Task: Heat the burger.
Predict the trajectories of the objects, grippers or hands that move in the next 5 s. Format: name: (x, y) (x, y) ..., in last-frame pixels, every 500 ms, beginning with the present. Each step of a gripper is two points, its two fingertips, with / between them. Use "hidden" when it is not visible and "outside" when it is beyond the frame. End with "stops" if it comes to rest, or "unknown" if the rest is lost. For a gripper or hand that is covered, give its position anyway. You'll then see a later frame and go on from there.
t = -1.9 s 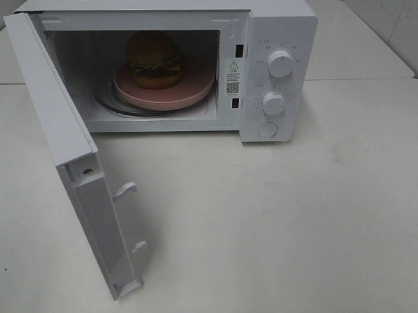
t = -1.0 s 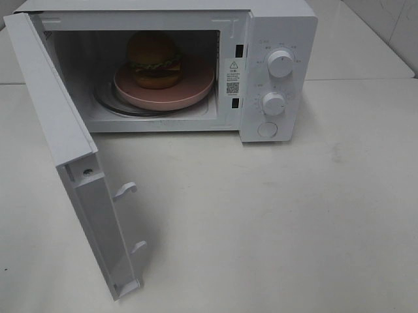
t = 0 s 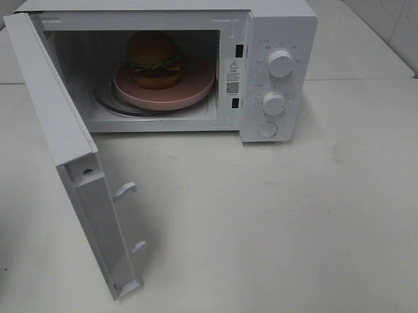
white microwave door: (67, 147) (67, 147) (67, 147) (67, 147) (119, 117) (137, 89) (138, 85) (138, 81) stops
left gripper: outside outside outside (20, 119)/(17, 112) (76, 100)/(73, 93) (149, 95)/(146, 87) (178, 74)/(174, 69) (197, 65)/(193, 61) (192, 68)/(187, 63) (202, 115)/(195, 108) (206, 188)/(199, 179)

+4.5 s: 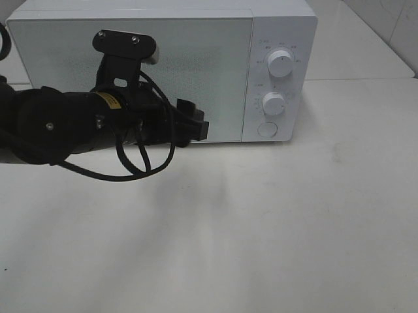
left gripper: (202, 115)/(195, 108) (206, 188)/(199, 179) (140, 214)/(132, 208) (88, 235)/(78, 231) outside outside outside outside outside outside outside

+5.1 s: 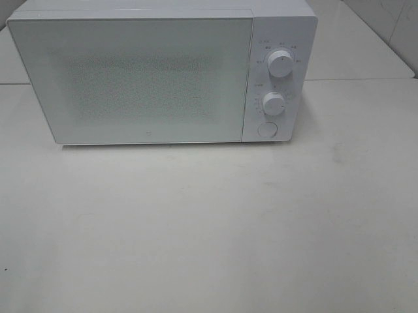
right gripper: outside outside outside (406, 116)/(417, 111) (374, 104)/(417, 97) (351, 94)/(401, 87) (333, 103)/(387, 98) (310, 117)/(369, 112) (285, 132)/(348, 129) (265, 135)/(328, 132) (257, 115)/(315, 113)

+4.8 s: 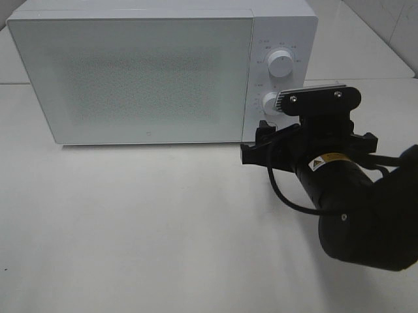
right gripper: (261, 125)/(321, 122) (253, 104)/(307, 102) (249, 104)/(301, 102) (248, 104)/(298, 102) (252, 100)/(299, 100) (256, 101)/(295, 101) (259, 103)/(288, 103) (262, 101)/(286, 106) (264, 97)/(283, 110) (268, 93)/(279, 114) (272, 92)/(276, 115)

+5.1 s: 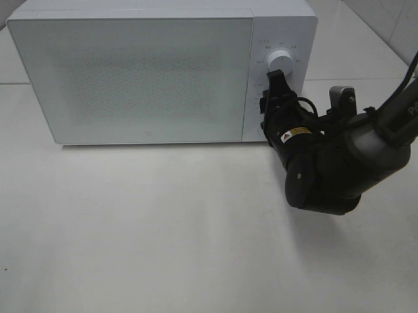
right gripper: (272, 92)/(275, 115) (274, 92)/(272, 115) (276, 92)/(270, 115) (277, 92)/(269, 115) (277, 92)/(269, 115) (283, 81)/(271, 128) (270, 94)/(280, 142) (242, 136)/(282, 156) (266, 200)/(304, 188) (341, 185)/(379, 175) outside

